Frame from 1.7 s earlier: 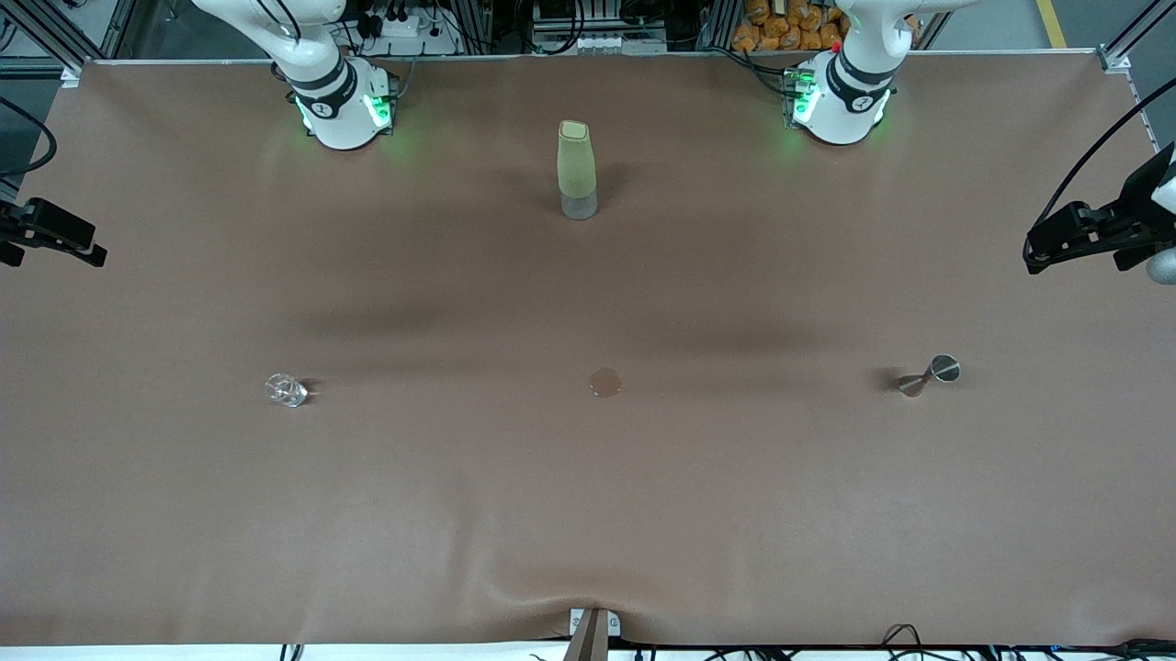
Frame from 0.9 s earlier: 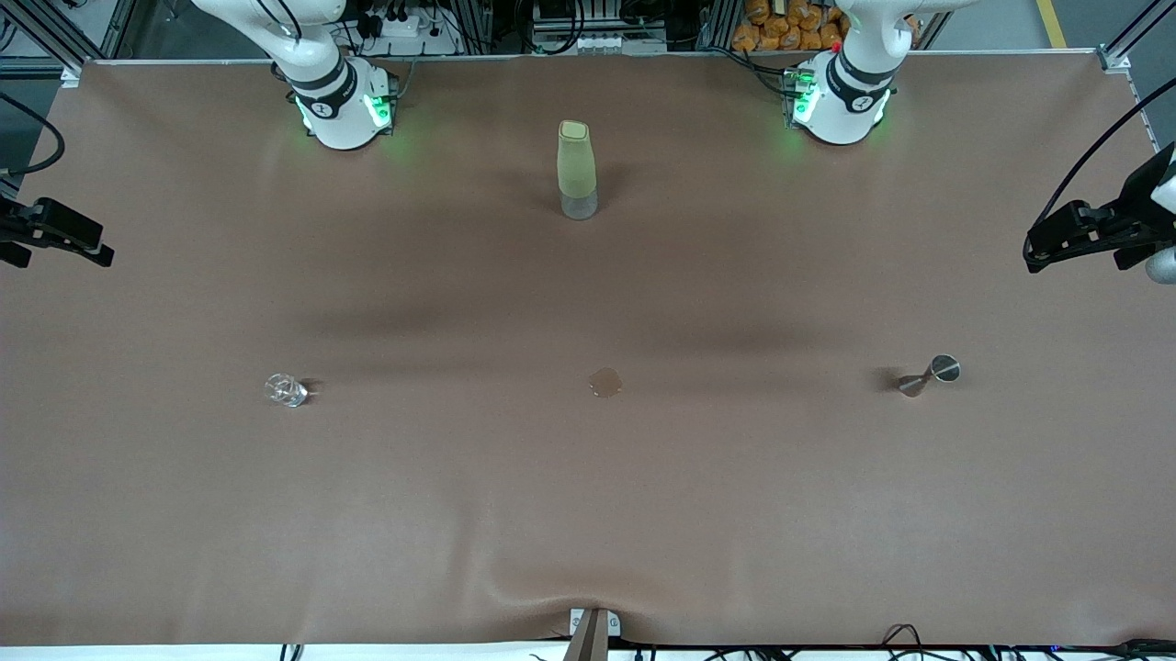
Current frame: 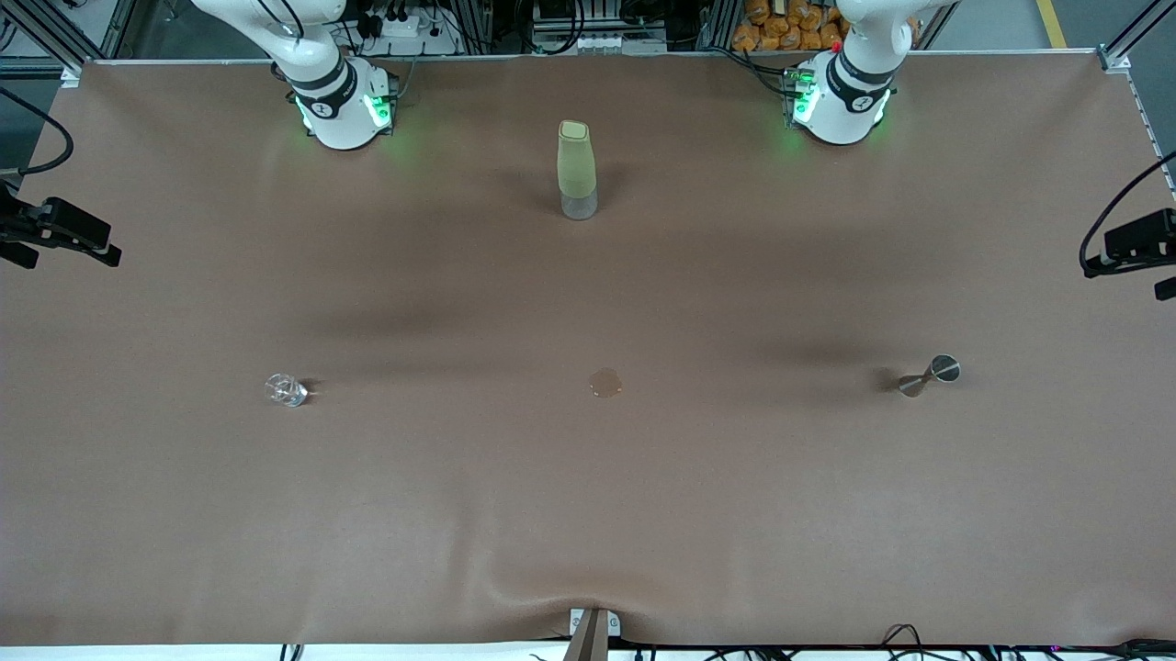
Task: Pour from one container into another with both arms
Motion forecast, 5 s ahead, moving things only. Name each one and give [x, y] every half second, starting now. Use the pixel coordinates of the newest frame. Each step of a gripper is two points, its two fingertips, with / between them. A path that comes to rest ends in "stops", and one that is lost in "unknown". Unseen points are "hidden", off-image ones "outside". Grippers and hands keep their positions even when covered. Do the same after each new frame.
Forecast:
robot's left gripper: [1084, 275]/[1150, 295] [1076, 299]/[1121, 327] [1070, 310]/[1104, 349] [1046, 317]/[1067, 358] [1024, 323]/[1038, 371] [989, 331]/[1002, 380] [953, 345]/[968, 392] [940, 355]/[956, 401] [931, 355]/[944, 396] [917, 361]/[927, 396] [918, 365]/[928, 396]
robot's right gripper: [39, 262]/[116, 260] [38, 258]/[115, 250] outside/[75, 230] outside/[19, 209] outside [21, 320]/[45, 257] [128, 357]/[138, 300] [192, 374]/[200, 323] [210, 388]/[225, 341] [237, 395]/[255, 351] [254, 405]/[274, 361]

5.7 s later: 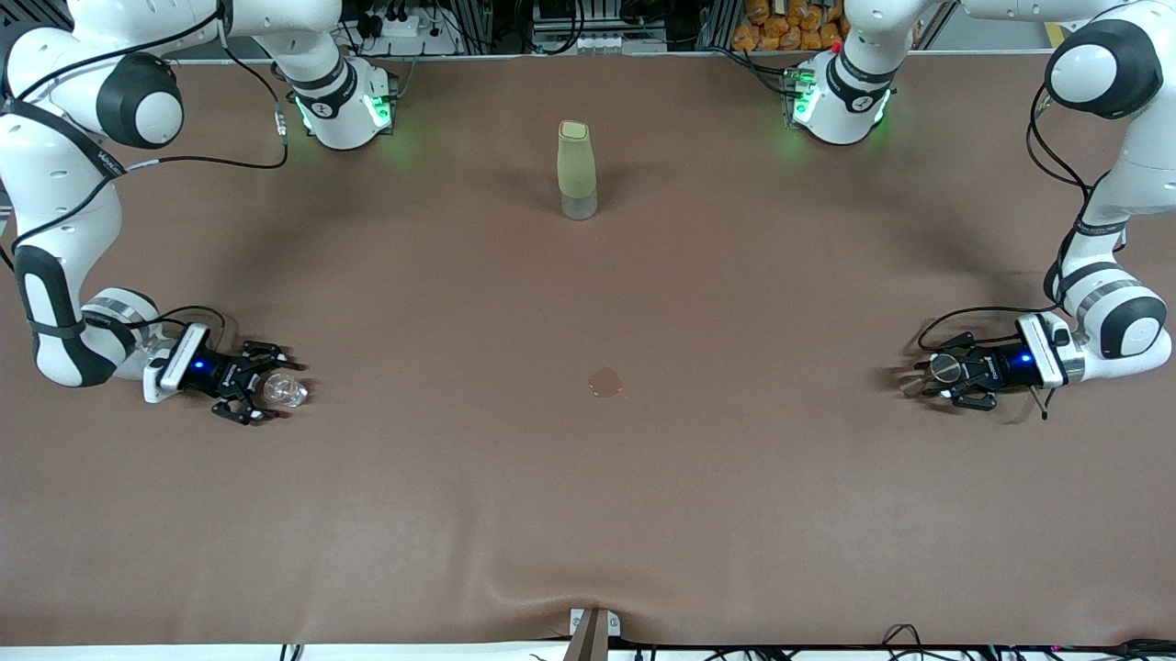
small clear glass: [285, 391] [285, 391] [285, 391] [286, 391] [306, 391] [329, 386] [323, 347] [317, 314] [333, 299] [384, 297] [434, 299]
steel double-cone jigger: [930, 376] [930, 376] [930, 376] [930, 376] [930, 376] [930, 377] [935, 390] [922, 398] [851, 388] [749, 377] [679, 375]
robot's left gripper: [918, 368]/[926, 393] [914, 372]/[920, 391] [912, 372]/[918, 391] [913, 372]/[919, 391] [917, 373]/[921, 388] [918, 376]/[921, 386] [920, 379]/[923, 390] [909, 396]/[912, 408] [851, 387]/[851, 399] [733, 376]/[731, 387] [663, 379]/[660, 391]
robot's right gripper: [276, 414]/[296, 370] [291, 422]/[310, 377] [302, 419]/[317, 384] [315, 406]/[318, 399] [335, 404]/[338, 397] [363, 394]/[364, 386] [370, 357]/[370, 348] [357, 314]/[358, 304] [375, 303]/[376, 293] [426, 303]/[426, 294] [501, 308]/[501, 298]

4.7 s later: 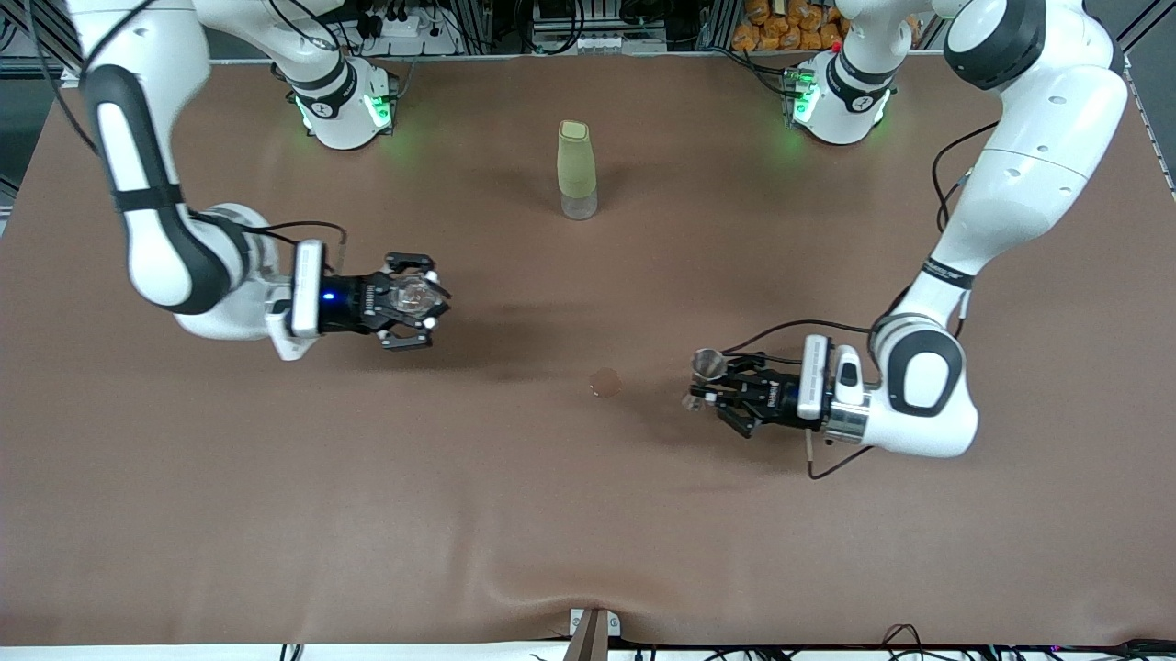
small clear glass: [417, 297] [450, 301] [483, 304] [515, 306] [534, 300] [553, 293] [567, 291] [564, 298] [563, 301] [569, 296] [576, 291]
steel double-cone jigger: [702, 378] [658, 373] [614, 367] [571, 362] [567, 360] [562, 359] [561, 359] [566, 362] stops
robot's left gripper: [695, 377]/[692, 389] [629, 378]/[627, 389] [582, 372]/[581, 383] [565, 363]/[564, 374] [560, 360]/[559, 372] [551, 355]/[550, 367] [557, 359]/[557, 371] stops
robot's right gripper: [461, 304]/[461, 294] [526, 312]/[526, 302] [531, 319]/[532, 310] [557, 319]/[559, 310] [573, 316]/[574, 307] [596, 306]/[598, 297] [607, 304]/[609, 295] [602, 313]/[605, 304] [602, 314]/[604, 305] [610, 307]/[612, 298] [620, 298]/[622, 289]

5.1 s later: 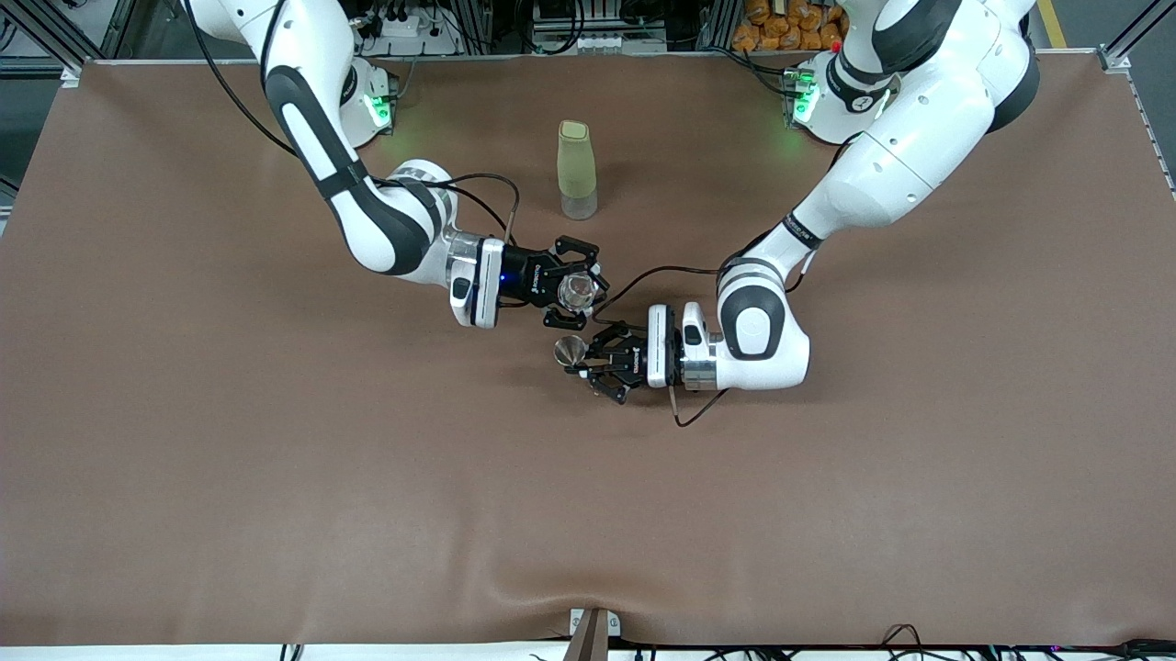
small clear glass: [577, 290] [576, 293] [575, 296] [577, 295] [582, 292] [582, 292] [579, 290] [577, 288] [539, 294] [445, 315] [367, 325]
steel double-cone jigger: [571, 358] [575, 356] [579, 354] [581, 352] [585, 351] [586, 351] [586, 351] [586, 351] [607, 354] [663, 363] [734, 368]
robot's left gripper: [566, 358]/[565, 369] [569, 354]/[569, 365] [573, 353]/[571, 364] [574, 351]/[573, 362] [578, 349]/[577, 361] [581, 351]/[580, 363] [581, 351]/[579, 362] [580, 349]/[579, 361] [581, 350]/[580, 361] [627, 365]/[626, 377] [726, 365]/[725, 377]
robot's right gripper: [620, 298]/[622, 289] [620, 300]/[622, 291] [619, 301]/[621, 293] [619, 301]/[621, 293] [625, 295]/[627, 287] [626, 293]/[628, 286] [630, 289]/[631, 282] [631, 292]/[633, 283] [593, 321]/[596, 311] [499, 355]/[502, 345] [397, 331]/[398, 322]

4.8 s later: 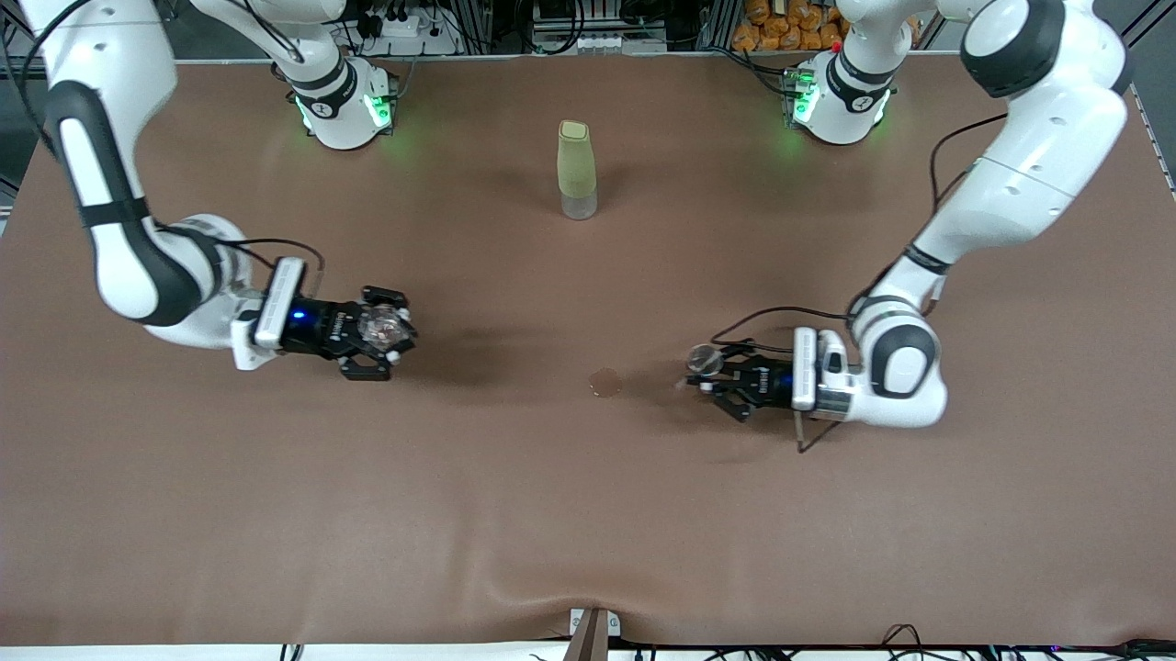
small clear glass: [384, 329] [335, 319] [340, 321] [340, 331] [335, 346] stops
steel double-cone jigger: [698, 369] [798, 366] [888, 371] [912, 369] [920, 367] stops
robot's left gripper: [689, 367]/[688, 379] [784, 361]/[783, 373] [875, 365]/[876, 376] [902, 366]/[904, 377] [912, 362]/[914, 373] [909, 361]/[911, 372] [910, 359]/[912, 373] [935, 346]/[946, 392] [1015, 344]/[1029, 393] [1080, 346]/[1107, 399] [1013, 327]/[1081, 362]
robot's right gripper: [425, 342]/[427, 333] [369, 324]/[370, 317] [372, 331]/[373, 323] [372, 340]/[374, 333] [363, 359]/[365, 352] [368, 359]/[369, 352] [353, 370]/[359, 339] [310, 369]/[317, 324] [233, 349]/[240, 303] [167, 318]/[190, 279] [85, 273]/[134, 250]

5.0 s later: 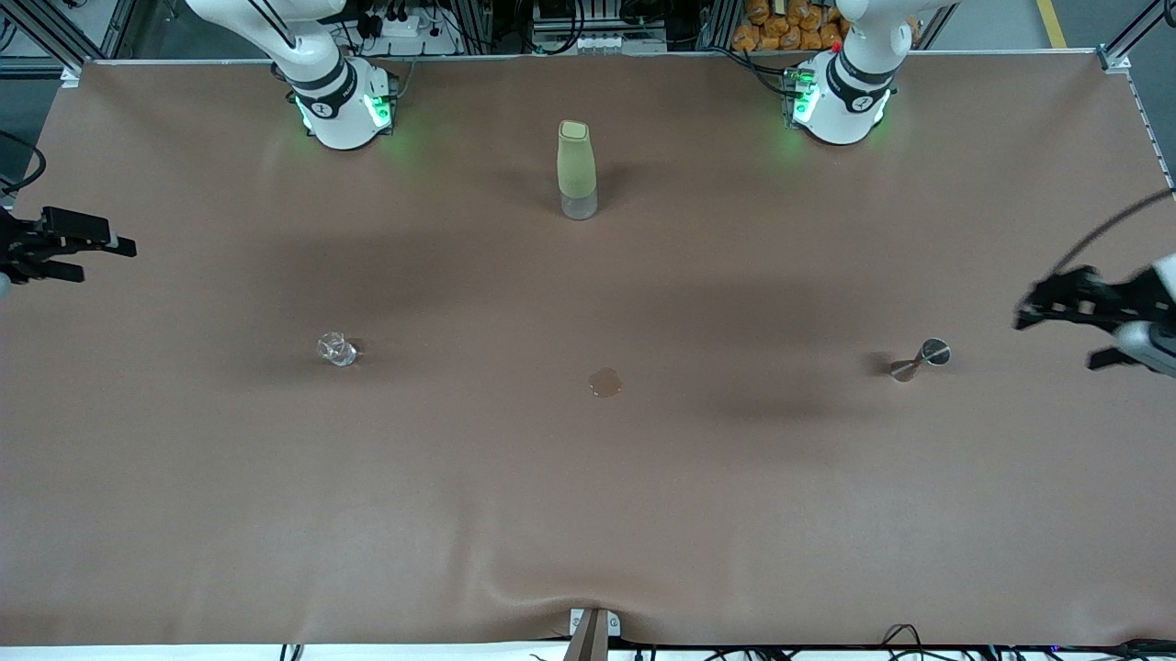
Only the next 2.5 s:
robot's left gripper: [1020, 328]/[1086, 364] [956, 289]/[1032, 306] [1008, 258]/[1091, 259] [1031, 230]/[1115, 226] stops
robot's right gripper: [87, 274]/[135, 251] [74, 254]/[138, 243] [62, 252]/[131, 245] [45, 261]/[117, 256] stops

